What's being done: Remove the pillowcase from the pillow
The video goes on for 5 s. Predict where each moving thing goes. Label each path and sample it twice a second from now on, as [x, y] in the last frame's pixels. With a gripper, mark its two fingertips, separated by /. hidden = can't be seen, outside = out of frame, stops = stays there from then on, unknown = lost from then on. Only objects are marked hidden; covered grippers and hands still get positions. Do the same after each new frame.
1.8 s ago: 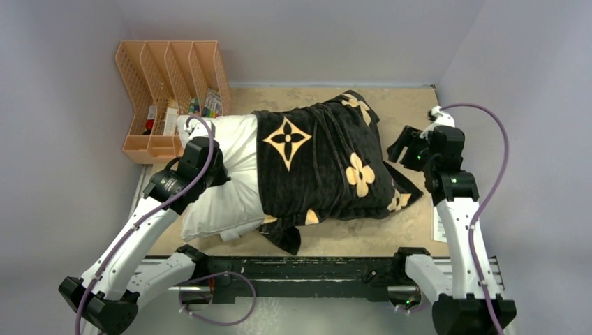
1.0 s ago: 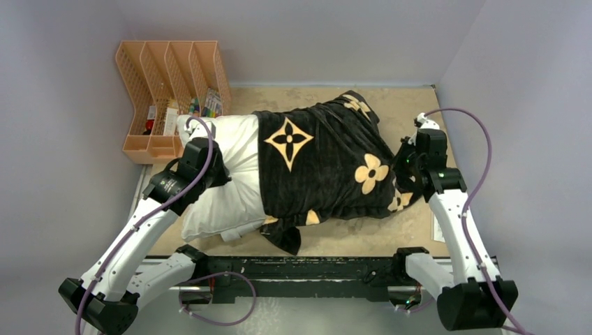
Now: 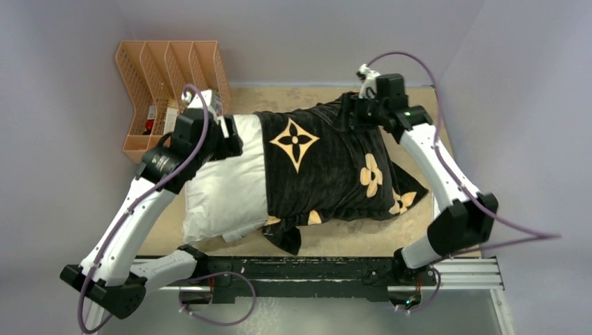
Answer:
white pillow: [283, 170] [284, 178] [285, 186] [286, 189] [286, 191] [288, 194] stops
black pillowcase with tan flowers: [333, 168] [332, 177] [332, 178] [332, 178] [336, 179] [342, 183] [342, 187] [339, 188] [337, 192] [339, 194] [344, 194]
robot's left gripper: [217, 145]/[241, 142] [227, 137]/[247, 131] [242, 156]/[243, 156] [242, 162]/[242, 162] [241, 163]/[242, 163] [243, 164]/[244, 164] stops
robot's right gripper: [335, 124]/[352, 123] [337, 163]/[343, 162] [370, 112]/[393, 117] [356, 113]/[371, 123] [370, 112]/[370, 112] [408, 103]/[408, 103] [407, 109]/[408, 109] [367, 101]/[382, 105] [286, 131]/[303, 122] [300, 137]/[300, 137] [320, 131]/[320, 131]

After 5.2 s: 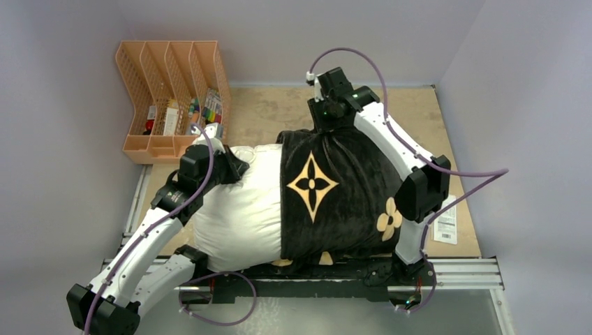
white pillow: [291, 196] [295, 197] [298, 198] [299, 198] [297, 197] [288, 182] [276, 164] [276, 163] [274, 162] [270, 160] [269, 159]
black pillowcase with tan flowers: [344, 194] [348, 195] [352, 195] [352, 195] [350, 192] [341, 176] [329, 156] [330, 155] [332, 150] [334, 141] [332, 141]
robot's left gripper: [247, 165]/[247, 165] [246, 166]/[247, 166] [246, 166]/[247, 166] [249, 167]/[250, 167] [249, 163]/[250, 163] [236, 134]/[253, 131] [236, 167]/[258, 166] [250, 173]/[251, 173] [248, 172]/[248, 171] [246, 166]/[247, 166] [245, 165]/[245, 165]
robot's right gripper: [317, 130]/[324, 128] [324, 136]/[347, 128] [352, 136]/[352, 136] [334, 129]/[349, 125] [319, 174]/[337, 165] [322, 188]/[322, 188] [297, 148]/[300, 148] [301, 182]/[318, 176] [305, 186]/[306, 186] [336, 172]/[336, 172] [332, 171]/[351, 168]

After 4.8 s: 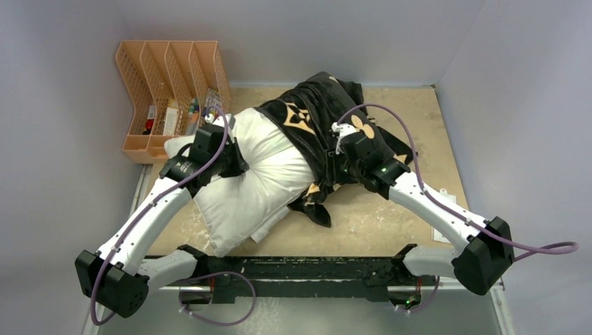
white pillow: [269, 159] [269, 159] [269, 159] [268, 159] [268, 160] [267, 161] [267, 165] [267, 167] [266, 169] [264, 173] [264, 175]
black pillowcase with tan flowers: [332, 141] [331, 142] [332, 143] [332, 145] [331, 145] [329, 149] [326, 159] [327, 161] [328, 163] [328, 171] [329, 174]
robot's left gripper: [245, 166]/[246, 166] [244, 165]/[245, 165] [238, 167]/[250, 166] [262, 183]/[285, 194] [270, 183]/[272, 184] [258, 185]/[259, 185] [249, 190]/[250, 190] [248, 191]/[249, 191] [243, 189]/[244, 189] [234, 193]/[235, 192] [230, 186]/[238, 186]
robot's right gripper: [323, 176]/[335, 173] [335, 169]/[357, 169] [324, 182]/[324, 182] [317, 188]/[317, 188] [323, 186]/[323, 186] [332, 182]/[335, 182] [352, 163]/[377, 164] [357, 180]/[358, 180] [394, 160]/[396, 160] [343, 138]/[358, 141] [348, 149]/[348, 149]

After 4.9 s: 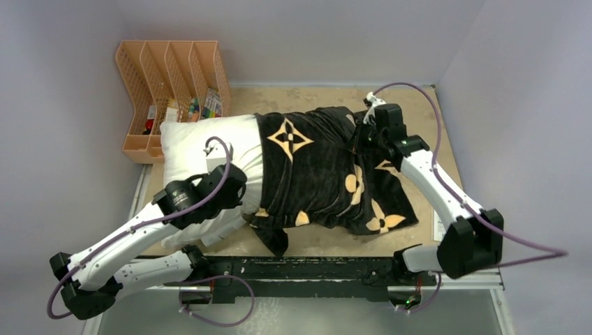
white pillow: [264, 174] [264, 181] [265, 182] [266, 187] [266, 189] [273, 192] [280, 192] stops
black pillowcase with tan flowers: [328, 173] [331, 180] [331, 180] [329, 184] [330, 189] [334, 192] [337, 190] [338, 192] [339, 193] [342, 194] [334, 196]
robot's left gripper: [233, 191]/[235, 191] [223, 130]/[249, 128] [235, 151]/[236, 151] [234, 163]/[235, 163] [233, 164]/[234, 164] [237, 165]/[238, 165] [242, 164]/[243, 163] [241, 166]/[242, 166] [240, 166]/[241, 166] stops
robot's right gripper: [347, 146]/[347, 146] [347, 160]/[347, 160] [361, 129]/[376, 128] [345, 109]/[362, 122] [334, 120]/[347, 129] [362, 123]/[362, 123] [368, 120]/[368, 120] [369, 118]/[372, 120] [398, 110]/[398, 110] [400, 109]/[405, 111] [303, 125]/[320, 120]

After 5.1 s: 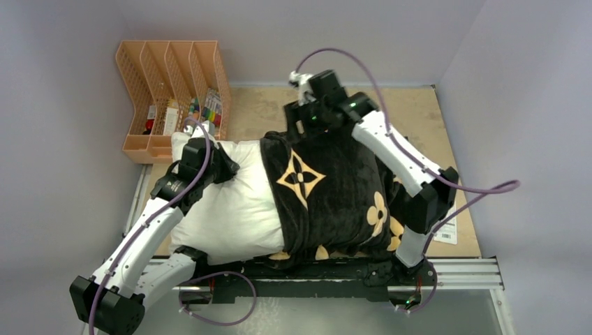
white pillow: [277, 195] [276, 196] [277, 195] [277, 193] [276, 191] [274, 189] [272, 187] [265, 177] stops
black pillowcase with tan flowers: [333, 196] [340, 195] [344, 192] [348, 190] [349, 187] [347, 186] [345, 183] [338, 169] stops
robot's left gripper: [236, 167]/[237, 167] [234, 165]/[235, 165] [232, 166]/[233, 165] [232, 165]/[233, 165] [230, 161]/[230, 161] [229, 151]/[230, 151] [215, 153]/[235, 148] [241, 185]/[262, 186] [270, 195]/[272, 195] [268, 188]/[269, 188] [267, 188]/[268, 188]
robot's right gripper: [289, 137]/[306, 130] [332, 133]/[332, 133] [342, 129]/[365, 123] [350, 155]/[350, 155] [366, 139]/[369, 140] [322, 183]/[337, 177] [302, 196]/[303, 196] [300, 180]/[300, 180] [304, 184]/[309, 183] [301, 222]/[313, 219] [282, 212]/[295, 212]

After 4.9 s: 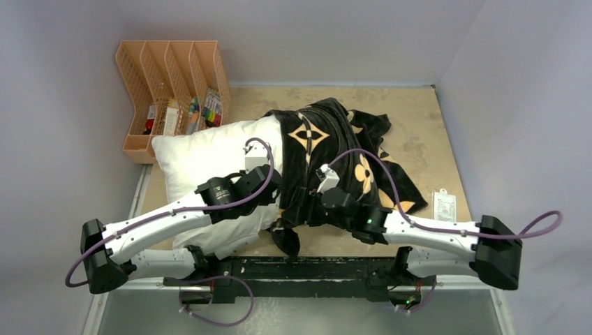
white pillow: [264, 177] [263, 173] [268, 166] [268, 166] [266, 165] [263, 165] [257, 168] [255, 172] [256, 174] [256, 180] [259, 188]
black pillowcase with tan flowers: [339, 167] [340, 165] [353, 146] [353, 148] [349, 148] [344, 148] [339, 156] [344, 164] [349, 168] [347, 178] [354, 193]
robot's left gripper: [268, 188]/[269, 188] [257, 184]/[257, 184] [244, 182]/[244, 182] [263, 168]/[285, 173] [292, 179]/[295, 181] [263, 162]/[265, 162] [252, 174]/[253, 174] [251, 178]/[252, 178] [250, 182]/[251, 182] [246, 189]/[248, 190] [253, 134]/[276, 136]
robot's right gripper: [283, 214]/[298, 214] [311, 205]/[311, 205] [355, 183]/[355, 183] [337, 189]/[337, 189] [348, 183]/[348, 183] [352, 174]/[352, 174] [322, 166]/[340, 158] [329, 154]/[336, 153] [368, 149]/[369, 149] [328, 107]/[343, 107] [322, 158]/[322, 158]

